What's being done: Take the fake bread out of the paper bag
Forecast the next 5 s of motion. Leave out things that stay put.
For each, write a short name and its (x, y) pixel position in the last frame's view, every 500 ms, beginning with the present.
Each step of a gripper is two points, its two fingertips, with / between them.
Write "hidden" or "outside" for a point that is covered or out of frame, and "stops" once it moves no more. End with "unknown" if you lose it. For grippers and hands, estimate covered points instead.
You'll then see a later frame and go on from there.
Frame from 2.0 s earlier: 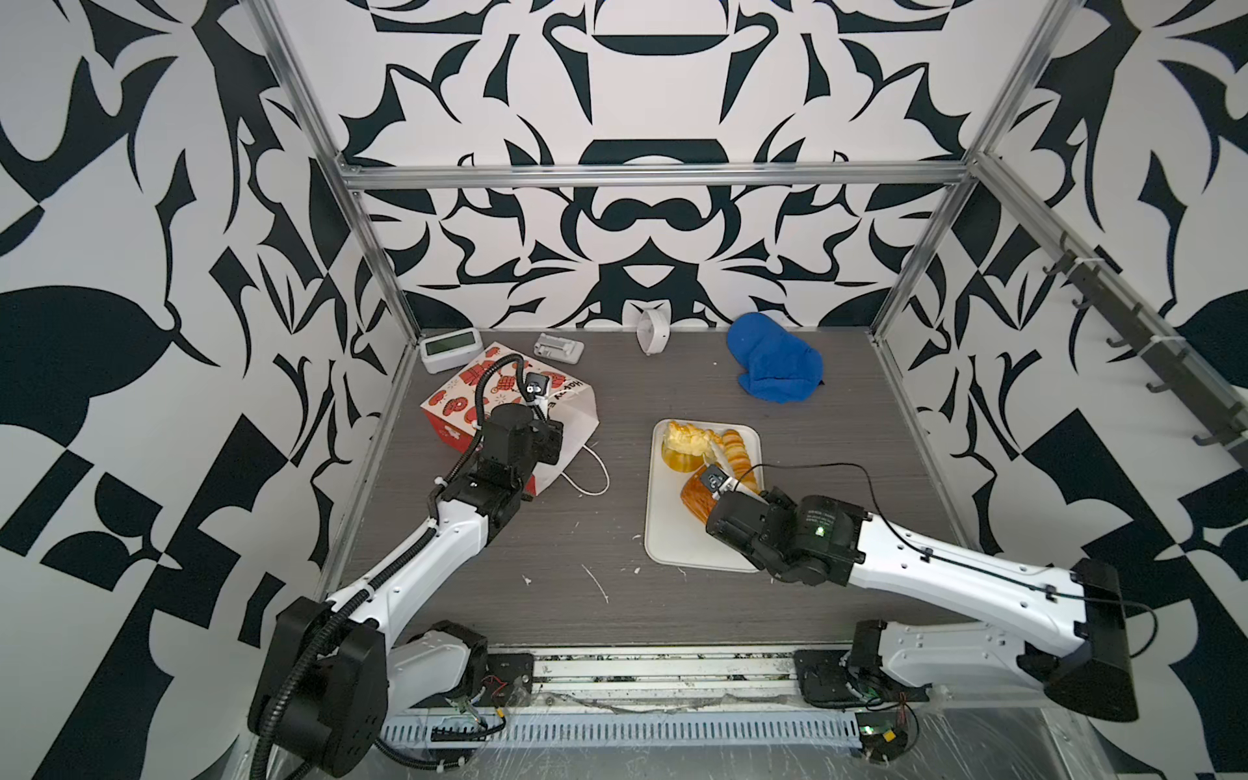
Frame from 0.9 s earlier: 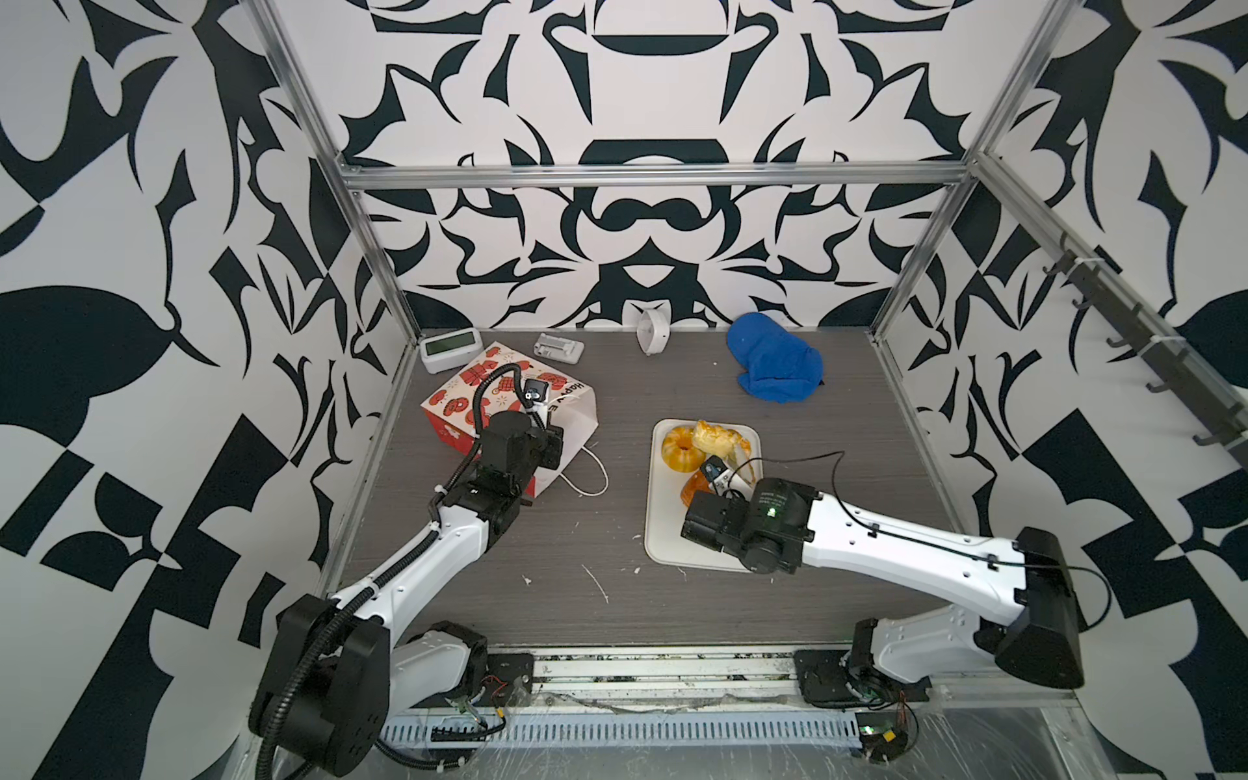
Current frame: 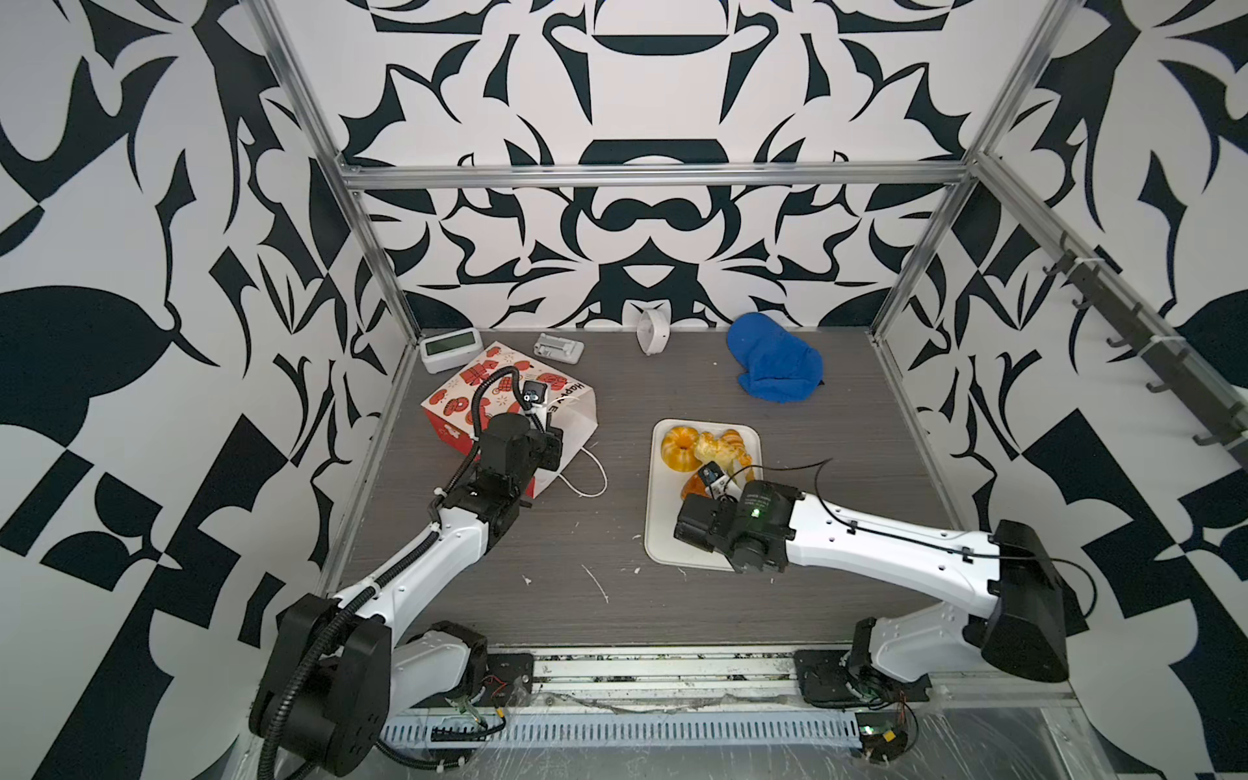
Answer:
metal tongs: (733, 491) (737, 495) (740, 495) (726, 493) (678, 508) (594, 511) (573, 509) (556, 508) (549, 493) (546, 479) (538, 473)
robot's right gripper: (750, 531)/(761, 523) (747, 540)/(761, 530) (746, 536)/(762, 527) (738, 524)/(752, 515) (687, 525)/(698, 513) (599, 528)/(607, 517) (569, 508)/(577, 499) (552, 515)/(559, 507) (553, 496)/(561, 488) (550, 486)/(561, 476) (539, 485)/(551, 472)

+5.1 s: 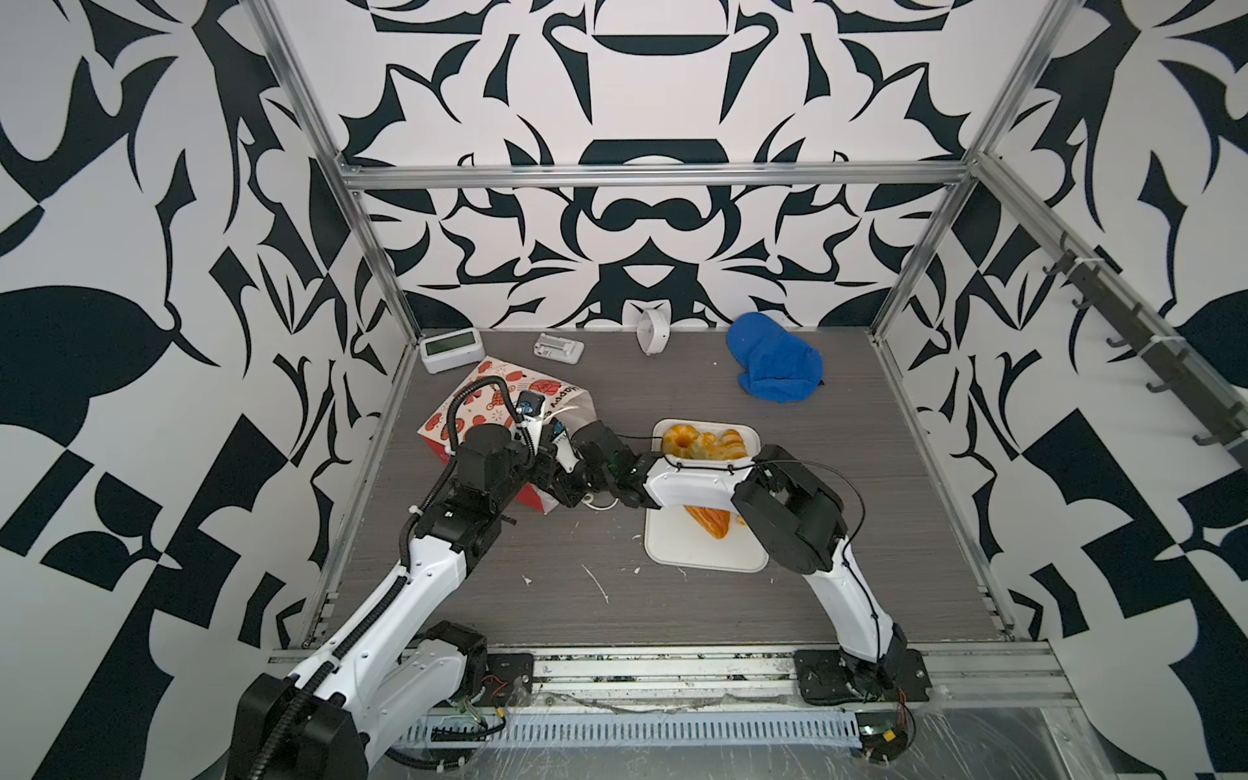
metal tongs: (536, 472) (528, 472) (523, 476) (538, 478) (579, 476) (593, 484) (603, 479) (613, 476) (614, 482) stops
robot's right gripper: (537, 485)/(549, 473) (529, 491)/(541, 479) (523, 491)/(531, 484) (538, 490)/(545, 483) (577, 486)/(585, 480) (588, 493)/(596, 487) (616, 487)/(624, 480) (624, 499)/(631, 493) stops

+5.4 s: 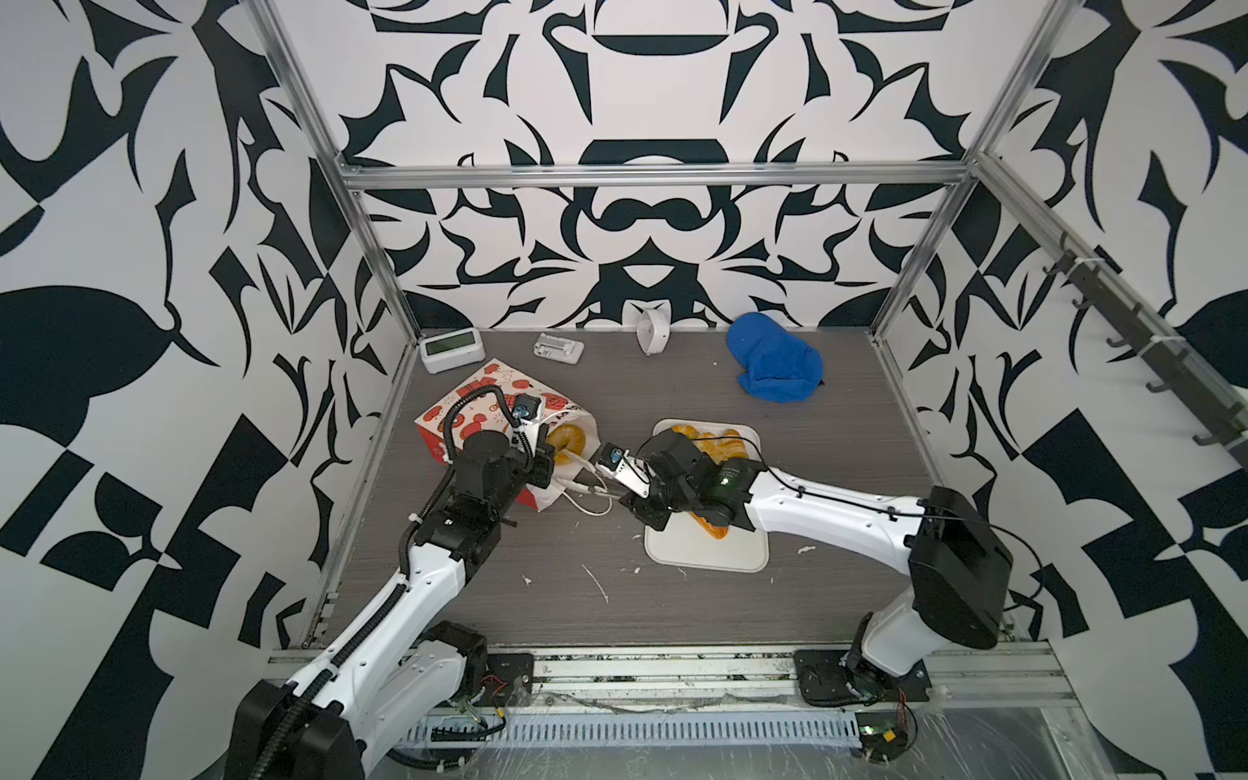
ring-shaped bread: (565, 443) (564, 444) (562, 448) (562, 448) (560, 448) (561, 442) (562, 440) (566, 438) (589, 453) (626, 464) (654, 491)
metal tongs: (606, 487) (602, 483) (596, 479) (591, 478) (584, 478) (581, 476) (583, 475) (594, 476) (622, 488) (655, 501) (682, 534)
robot's right gripper: (622, 501)/(630, 484) (620, 498)/(627, 482) (617, 491)/(623, 475) (613, 492)/(619, 476) (605, 494)/(610, 478) (609, 493)/(613, 478) (608, 490)/(611, 478) (615, 487)/(620, 475) (644, 507)/(649, 495) (679, 524)/(686, 512) (703, 555)/(710, 543)

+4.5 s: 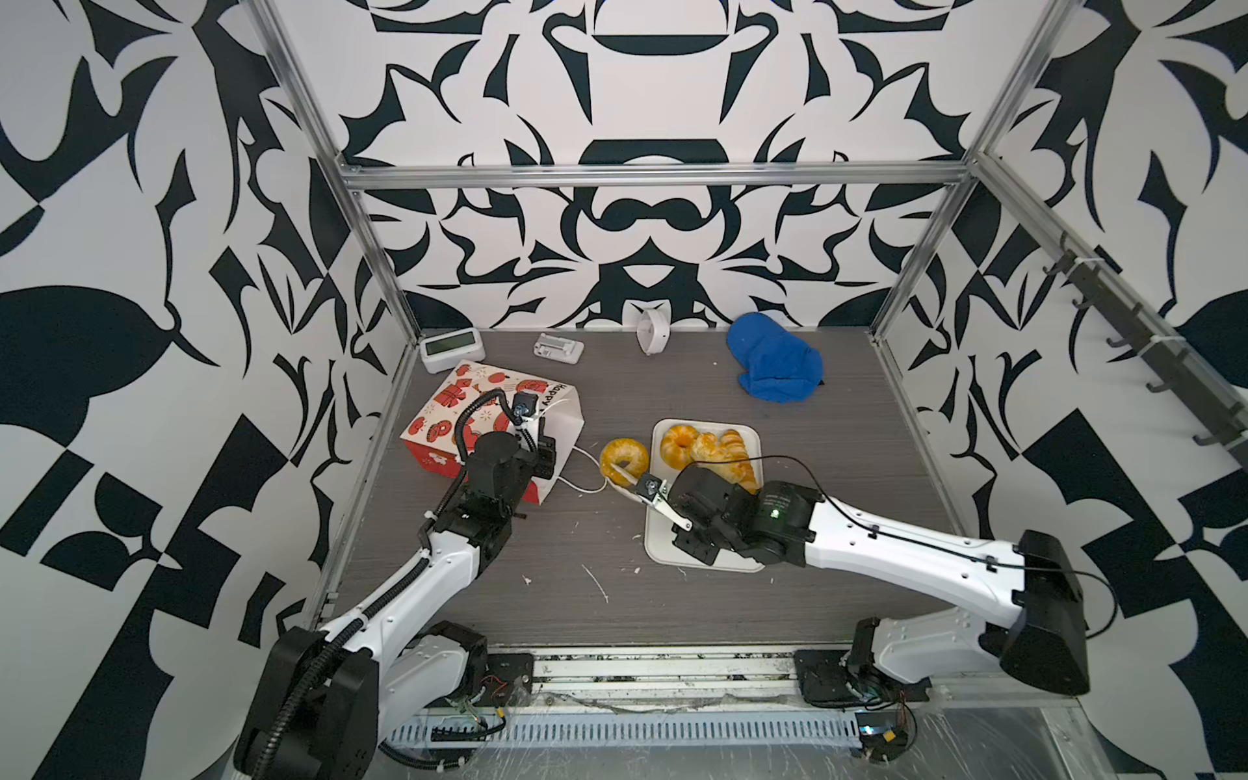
red and white paper bag: (493, 429) (493, 429) (493, 429) (493, 429) (493, 429) (494, 429) (495, 429) (499, 427) (501, 427) (505, 431) (542, 431)
ring-shaped bread: (624, 462) (653, 489) (667, 513) (674, 520) (671, 529) stops
metal tongs: (653, 499) (681, 532) (697, 557) (708, 566) (709, 570) (722, 544) (764, 475) (810, 480) (819, 468) (807, 470) (807, 470)
robot's left gripper: (541, 419)/(543, 420) (538, 416)/(540, 416) (538, 415)/(540, 416) (538, 415)/(540, 416) (537, 417)/(540, 417) (538, 416)/(540, 416) (539, 415)/(541, 415) (542, 411)/(545, 411) (543, 411)/(546, 412) (545, 409)/(548, 409) (551, 375)/(554, 376)
robot's right gripper: (677, 523)/(683, 511) (700, 553)/(708, 541) (713, 584)/(721, 572) (721, 598)/(730, 586) (717, 601)/(729, 586) (710, 587)/(722, 571) (759, 512)/(776, 504) (816, 489)/(831, 490) (814, 479)/(828, 483) (800, 486)/(828, 498) (814, 479)/(845, 494)

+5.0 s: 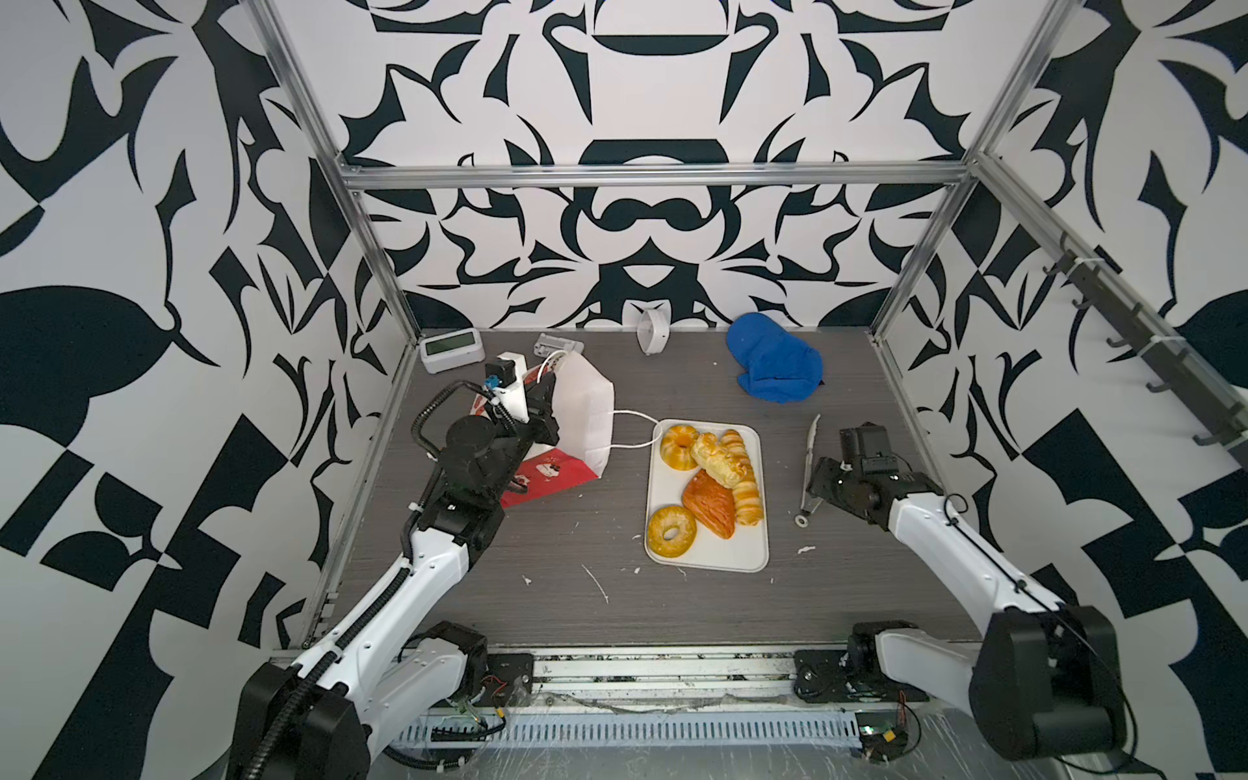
red and white paper bag: (542, 431) (573, 428) (609, 415) (624, 411) (609, 409) (595, 415) stops
robot's left gripper: (551, 375)/(554, 376) (581, 340)/(584, 340) (614, 310)/(615, 311) (600, 329)/(602, 330) (558, 343)/(562, 343) (526, 352)/(562, 356) (460, 357)/(524, 361) (429, 443)/(486, 432) (440, 460)/(490, 449) (444, 449)/(491, 439) (443, 448)/(491, 437)
robot's right gripper: (814, 479)/(845, 494) (814, 483)/(843, 498) (809, 485)/(837, 500) (804, 484)/(831, 498) (800, 483)/(826, 497) (797, 481)/(823, 495) (797, 480)/(822, 493) (799, 471)/(825, 482) (802, 449)/(830, 455) stops

